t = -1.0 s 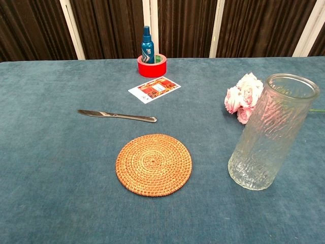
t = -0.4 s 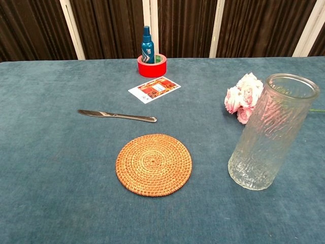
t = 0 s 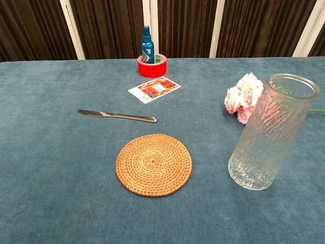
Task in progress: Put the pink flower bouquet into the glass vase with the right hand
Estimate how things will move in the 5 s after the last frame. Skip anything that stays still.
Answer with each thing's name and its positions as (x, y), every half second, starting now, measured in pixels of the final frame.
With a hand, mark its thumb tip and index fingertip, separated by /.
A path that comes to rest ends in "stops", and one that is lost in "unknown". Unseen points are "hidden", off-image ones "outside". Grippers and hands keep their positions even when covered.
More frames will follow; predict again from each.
pink flower bouquet: (263, 100) (263, 100) (263, 100) (263, 100) (261, 101) (263, 100) (265, 94) (269, 77) hidden (318, 24) (306, 24)
right robot hand: outside outside (312, 120)/(289, 73) (287, 115)/(266, 78) (272, 110)/(251, 81) (269, 105)/(255, 86) (271, 96)/(263, 84) (278, 80)/(272, 69) outside outside outside

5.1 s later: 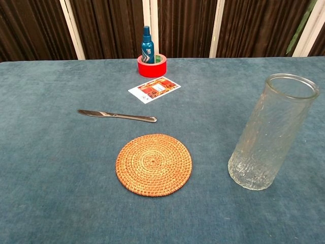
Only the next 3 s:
pink flower bouquet: (302, 24) (309, 40) (316, 77) (308, 63) (296, 55) (292, 53) (293, 53)

